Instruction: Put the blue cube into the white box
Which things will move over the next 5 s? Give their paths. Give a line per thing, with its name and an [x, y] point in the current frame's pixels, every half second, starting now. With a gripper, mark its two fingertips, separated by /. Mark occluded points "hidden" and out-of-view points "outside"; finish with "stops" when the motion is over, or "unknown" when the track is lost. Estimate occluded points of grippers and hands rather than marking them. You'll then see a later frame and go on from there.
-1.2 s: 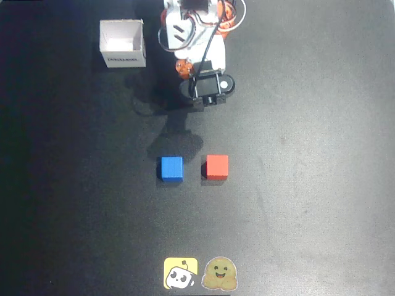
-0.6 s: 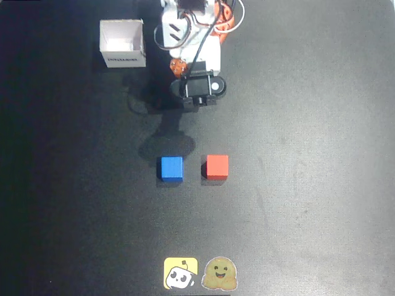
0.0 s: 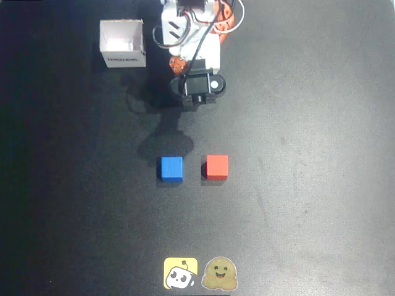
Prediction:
blue cube: [172, 169] [172, 169] [172, 169] hidden hidden [174, 169] [176, 169] [154, 140] [128, 87] [118, 49] [121, 36]
gripper: [193, 104]/[193, 104] [192, 104]/[192, 104] [176, 133]/[176, 133] [168, 160]/[169, 159] [180, 170]/[182, 149] [180, 184]/[182, 163] [180, 186]/[181, 175] [158, 156]/[164, 145] [112, 85]/[124, 78] [98, 51]/[110, 48] [105, 42]/[118, 38]

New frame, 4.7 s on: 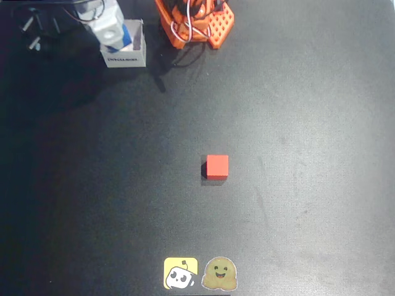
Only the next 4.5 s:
blue cube: [118, 38] [123, 34] [128, 42] stops
gripper: [103, 44]/[116, 41] [106, 41]/[119, 38] [108, 39]/[129, 32] [88, 69]/[89, 69] [181, 133]/[181, 133] [190, 99]/[190, 99] [190, 125]/[190, 125] [192, 107]/[192, 107] stops

